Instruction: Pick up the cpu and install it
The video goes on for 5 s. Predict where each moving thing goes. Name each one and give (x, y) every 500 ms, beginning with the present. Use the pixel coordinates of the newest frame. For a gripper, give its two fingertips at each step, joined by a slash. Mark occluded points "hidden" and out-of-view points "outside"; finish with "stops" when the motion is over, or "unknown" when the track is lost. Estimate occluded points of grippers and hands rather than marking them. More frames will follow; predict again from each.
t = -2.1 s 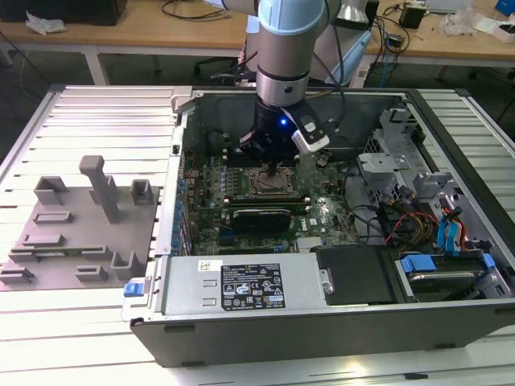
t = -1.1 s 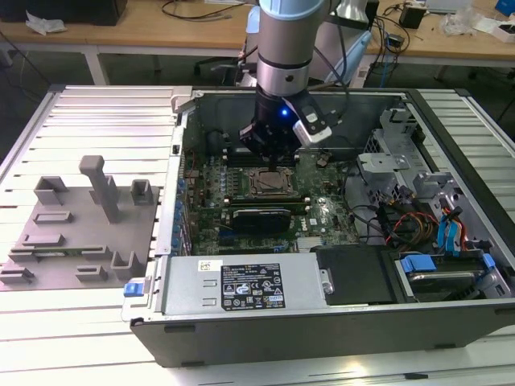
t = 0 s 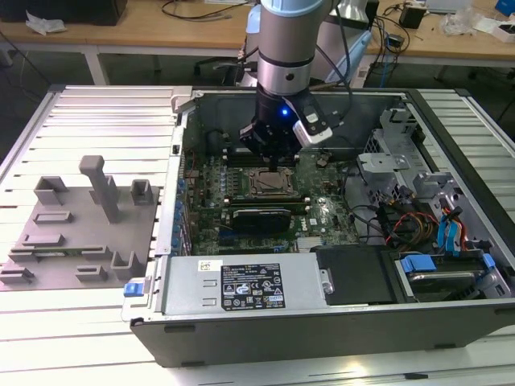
gripper: (272, 170)/(272, 170) (273, 175)/(273, 175) (273, 173)/(273, 173) (273, 173)/(273, 173) (273, 173)/(273, 173) (274, 172)/(273, 172) (274, 178)/(274, 178) (275, 184)/(275, 184) (268, 188)/(268, 188) (263, 192)/(262, 192) (262, 193)/(262, 193)

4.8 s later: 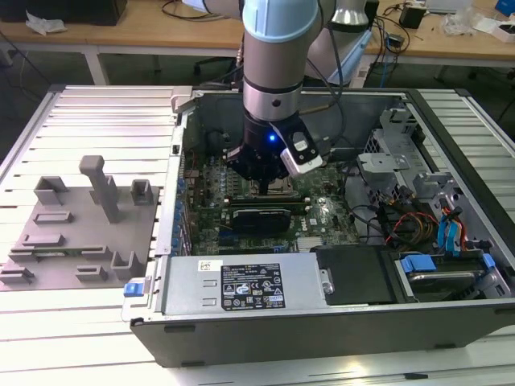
gripper: (263, 192)/(262, 192) (260, 194)/(260, 194) (259, 197)/(259, 197) (255, 198)/(254, 198) (254, 196)/(254, 196) (253, 198)/(252, 198) (253, 197)/(252, 197) stops

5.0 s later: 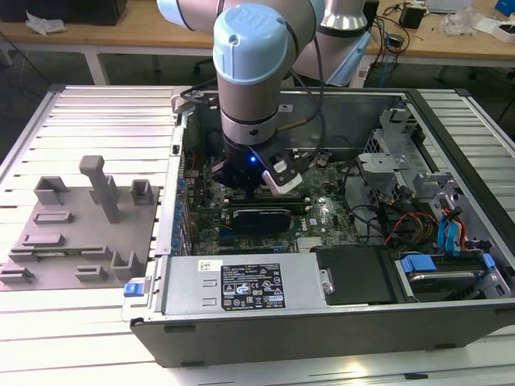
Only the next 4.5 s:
gripper: (249, 196)/(249, 196) (249, 195)/(248, 195) (248, 195)/(248, 195) (247, 196)/(247, 196) (247, 196)/(247, 196) (247, 189)/(247, 189) (248, 183)/(248, 183) (259, 183)/(259, 183) (269, 183)/(268, 183) (274, 180)/(274, 180)

